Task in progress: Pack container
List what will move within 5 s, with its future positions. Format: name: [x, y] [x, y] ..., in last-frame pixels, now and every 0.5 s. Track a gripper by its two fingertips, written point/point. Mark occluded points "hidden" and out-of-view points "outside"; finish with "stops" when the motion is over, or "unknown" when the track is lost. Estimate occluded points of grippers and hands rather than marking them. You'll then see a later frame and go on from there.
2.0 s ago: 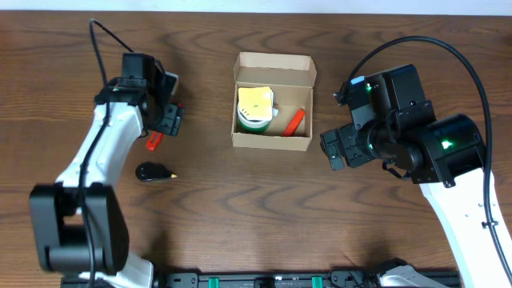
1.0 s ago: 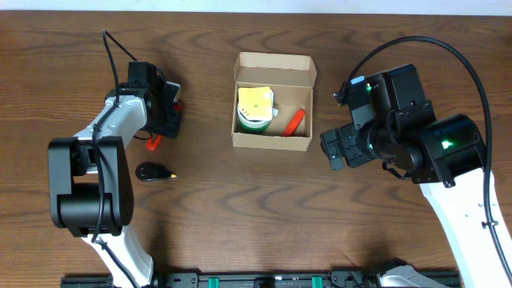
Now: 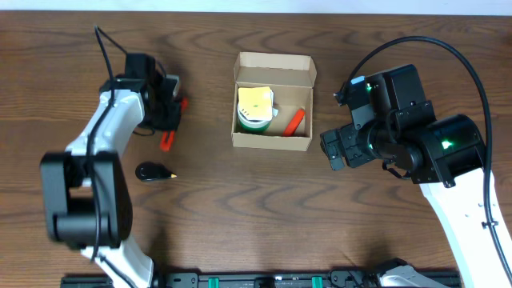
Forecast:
red utility knife: [174, 125] hidden hidden hidden [277, 134] stops
robot's left gripper: [172, 119]/[175, 119] [251, 117]/[253, 120] [276, 126]/[276, 129] [274, 120]/[274, 122] [275, 114]/[274, 127] [259, 103]/[265, 122] [152, 121]/[189, 126] [120, 160]/[158, 142] [133, 170]/[160, 141] [142, 185]/[160, 152] [144, 188]/[158, 155]

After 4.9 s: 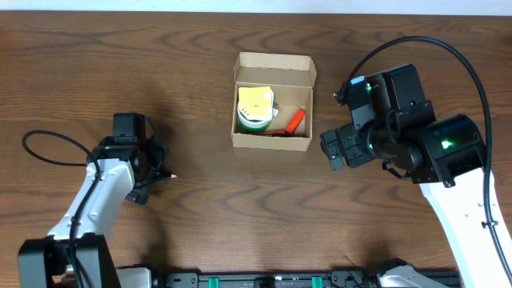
black correction tape dispenser with yellow tip: [154, 172] [154, 172] [154, 172] [162, 151] [170, 130] [240, 101] [280, 106] [282, 118] stops
robot's left gripper: [142, 190]/[158, 155] [146, 188]/[160, 158] [150, 182]/[158, 165] [153, 180]/[158, 169] [160, 137]/[168, 127] [259, 87]/[270, 83] [282, 107]/[293, 105] [276, 109]/[301, 106] [249, 65]/[267, 65] [205, 56]/[206, 56] [223, 77]/[223, 77]
robot's right gripper: [323, 146]/[367, 128] [323, 146]/[367, 128] [323, 146]/[367, 128] [323, 146]/[367, 128] [323, 146]/[367, 128] [323, 146]/[367, 128] [323, 146]/[367, 128] [323, 146]/[367, 128] [321, 143]/[364, 125] [331, 108]/[341, 105] [346, 98]/[346, 98]

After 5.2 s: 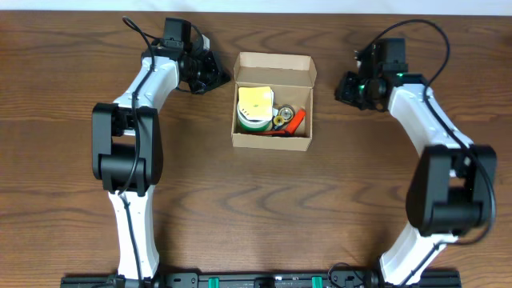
cardboard box with hinged lid: [274, 102] [274, 102] [271, 91] [268, 91] [270, 104] [270, 119] stops
robot's left gripper: [228, 77]/[229, 77] [232, 73]/[232, 73] [234, 64]/[235, 63] [236, 56]/[236, 56] [233, 55]/[233, 55] [235, 98]/[235, 98] [240, 118]/[241, 119] [238, 129]/[239, 129] [227, 121]/[228, 122] [203, 168]/[204, 168] [186, 192]/[215, 205]
robot's right gripper: [335, 91]/[335, 91] [307, 82]/[307, 82] [299, 70]/[299, 70] [303, 67]/[303, 67] [307, 66]/[307, 66] [315, 104]/[315, 104] [305, 123]/[305, 123] [304, 133]/[304, 133] [312, 125]/[312, 125] [346, 180]/[346, 180] [325, 212]/[351, 200]

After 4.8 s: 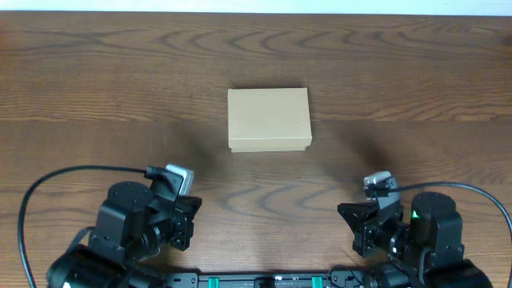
robot's left gripper: [200, 201]/[201, 201] [179, 200]/[216, 214] [169, 202]/[208, 214] [129, 179]/[169, 176] [131, 172]/[169, 168] stops
robot's right gripper: [339, 206]/[340, 206] [321, 215]/[354, 199] [321, 215]/[354, 199] [321, 215]/[353, 199] [321, 215]/[353, 200] [321, 215]/[353, 200] [322, 214]/[356, 198] [317, 212]/[351, 188] [305, 214]/[336, 188] stops

